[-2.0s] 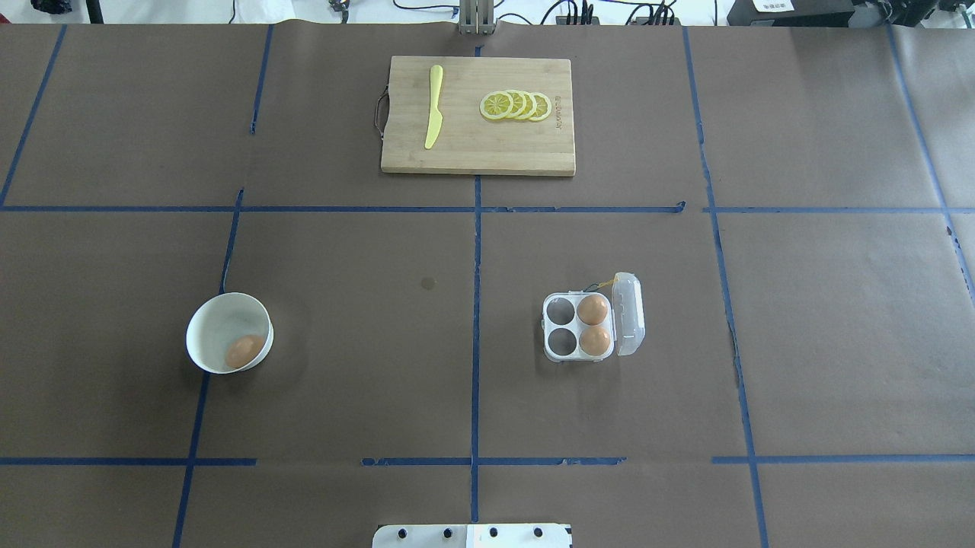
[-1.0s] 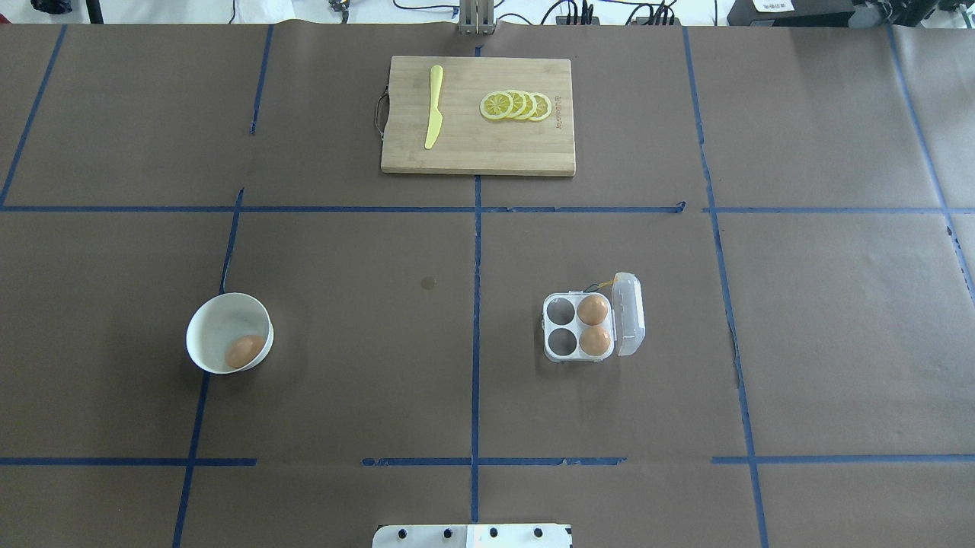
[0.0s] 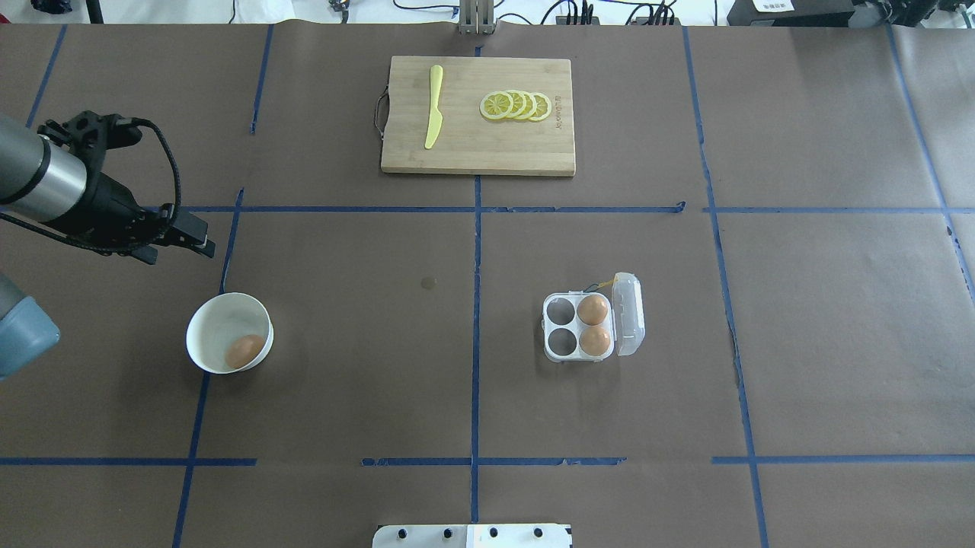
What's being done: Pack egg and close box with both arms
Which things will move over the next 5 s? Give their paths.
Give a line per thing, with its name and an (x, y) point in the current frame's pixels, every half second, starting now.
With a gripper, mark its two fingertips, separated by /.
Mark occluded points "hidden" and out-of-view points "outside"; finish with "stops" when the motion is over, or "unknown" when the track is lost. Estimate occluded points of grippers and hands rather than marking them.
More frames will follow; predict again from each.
brown egg: (244, 352) (244, 352) (244, 352) (244, 352) (244, 352) (242, 352) (241, 353) (241, 355) (240, 353) (260, 343) (336, 325)
robot's left gripper: (158, 258)/(212, 254) (198, 288)/(243, 290) (223, 313)/(261, 320) (228, 322)/(261, 329) (230, 325)/(260, 331) (226, 331)/(255, 337) (229, 342)/(259, 349) (231, 344)/(260, 351) (235, 345)/(260, 350) (221, 324)/(245, 329) (257, 280)/(282, 283)

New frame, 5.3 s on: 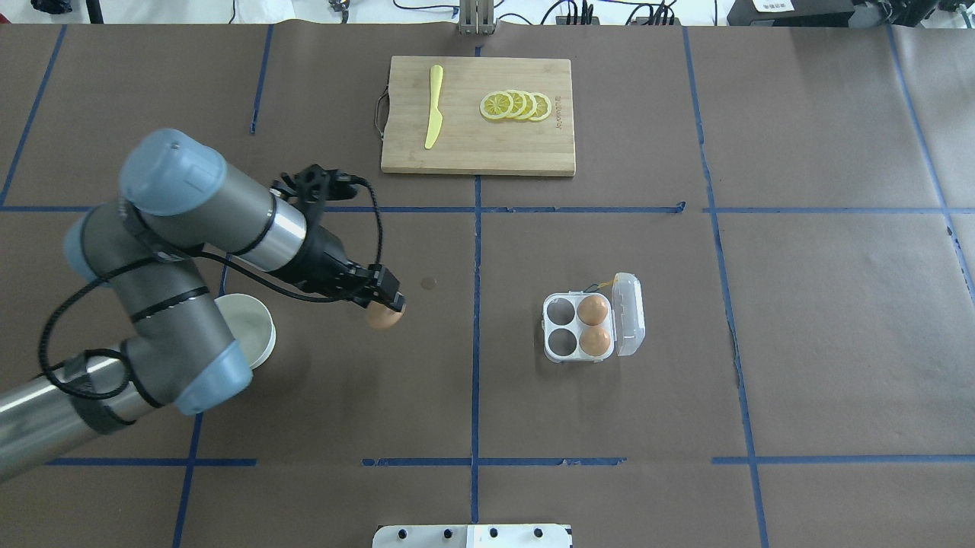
brown egg: (382, 314) (463, 322) (565, 328) (564, 334) (562, 340) (562, 341) (562, 341) (562, 341) (549, 347) (533, 353) (533, 353)
clear plastic egg box: (593, 321) (593, 321) (593, 321) (593, 321) (593, 321) (593, 321) (593, 321) (593, 321) (570, 328) (544, 336) (544, 336)
robot's left gripper: (371, 300)/(397, 302) (514, 314)/(543, 318) (552, 315)/(581, 319) (555, 313)/(584, 318) (538, 304)/(593, 313) (533, 288)/(587, 296) (443, 231)/(495, 234) (298, 158)/(341, 159) (207, 122)/(245, 124) (178, 111)/(216, 112) (109, 117)/(144, 127)
robot's right gripper: outside outside outside outside outside outside (896, 209)/(942, 207) (717, 257)/(765, 261) (531, 300)/(586, 308) (515, 268)/(576, 281) (619, 235)/(680, 247)

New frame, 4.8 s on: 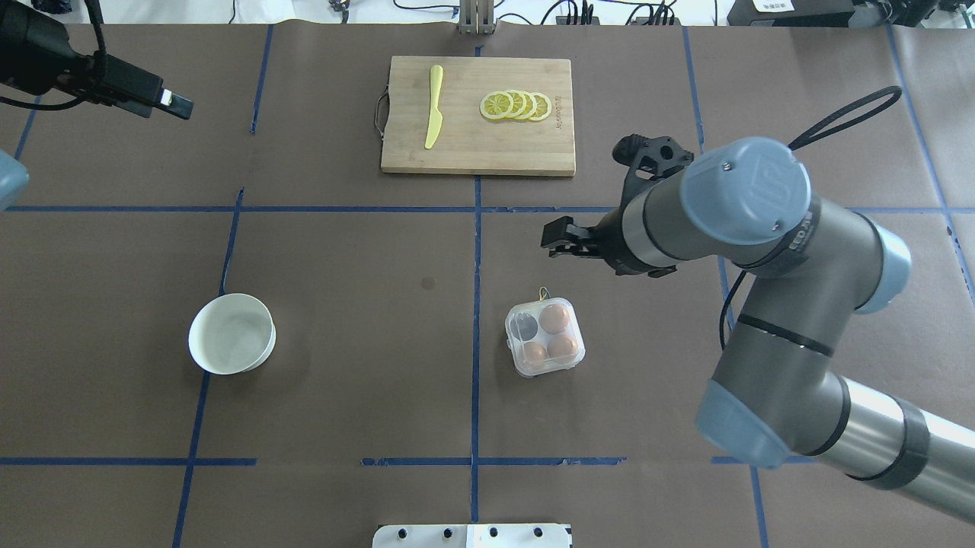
robot's left gripper: (152, 110)/(189, 113) (52, 117)/(86, 135) outside outside outside outside outside outside outside outside outside
robot's right gripper: (554, 251)/(615, 266) (716, 211)/(777, 214) (936, 145)/outside outside outside outside outside outside outside stops

